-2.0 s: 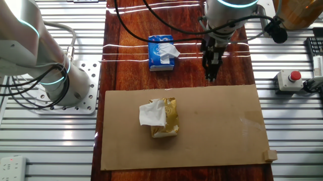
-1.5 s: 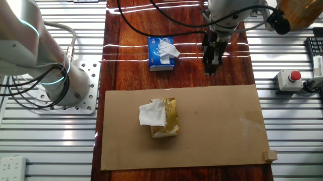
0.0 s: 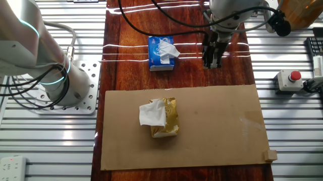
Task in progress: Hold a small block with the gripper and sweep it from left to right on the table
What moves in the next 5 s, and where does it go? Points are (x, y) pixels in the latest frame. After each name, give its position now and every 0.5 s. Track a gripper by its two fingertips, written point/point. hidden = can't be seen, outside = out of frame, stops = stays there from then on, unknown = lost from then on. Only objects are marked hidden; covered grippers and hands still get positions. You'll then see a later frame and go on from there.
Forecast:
gripper: (206, 67)/(206, 67) (205, 66)/(205, 66) (206, 67)/(206, 67) (209, 83)/(209, 83) (216, 99)/(216, 99) (224, 112)/(224, 112) (233, 124)/(233, 124) (236, 127)/(236, 127) (246, 129)/(246, 129) stops

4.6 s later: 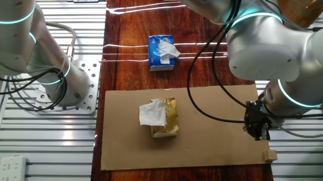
gripper: (246, 128)/(246, 128) (247, 129)/(247, 129) (246, 128)/(246, 128) (246, 128)/(246, 128) (246, 129)/(246, 129) (247, 129)/(247, 129) (246, 129)/(246, 129) (246, 128)/(246, 128) (247, 130)/(247, 130) (258, 144)/(258, 144) (263, 147)/(263, 147)

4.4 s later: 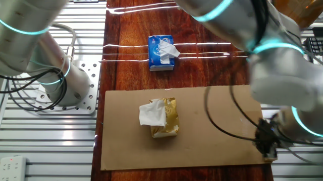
gripper: (255, 142)/(255, 142) (262, 146)/(262, 146) (269, 152)/(269, 152) (278, 153)/(278, 153) (277, 153)/(277, 153) (278, 151)/(279, 157) (279, 148)/(281, 159) (278, 146)/(280, 158) (276, 147)/(278, 159) (271, 145)/(274, 163) (270, 147)/(273, 164)

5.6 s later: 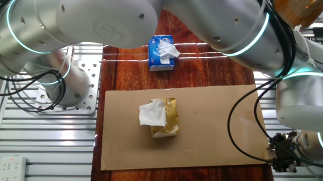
small wooden block: (270, 156) (270, 156) (270, 156) (270, 156) (267, 155) (265, 155) (262, 154) (259, 154) (258, 154) (257, 154) (255, 154)
gripper: (269, 147)/(272, 163) (271, 150)/(272, 161) (270, 151)/(271, 160) (271, 151)/(272, 159) (269, 146)/(270, 155) (265, 147)/(266, 156) (261, 147)/(262, 155) (257, 147)/(258, 155) (256, 147)/(257, 155) (255, 147)/(256, 156) (253, 147)/(254, 155)

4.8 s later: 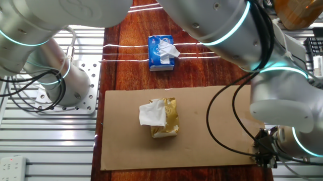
small wooden block: (256, 154) (254, 154) (251, 153) (249, 153) (247, 153) (246, 153) stops
gripper: (254, 147)/(255, 155) (253, 148)/(254, 156) (250, 147)/(250, 155) (247, 147)/(248, 155) (245, 147)/(246, 155) (244, 147)/(245, 155) stops

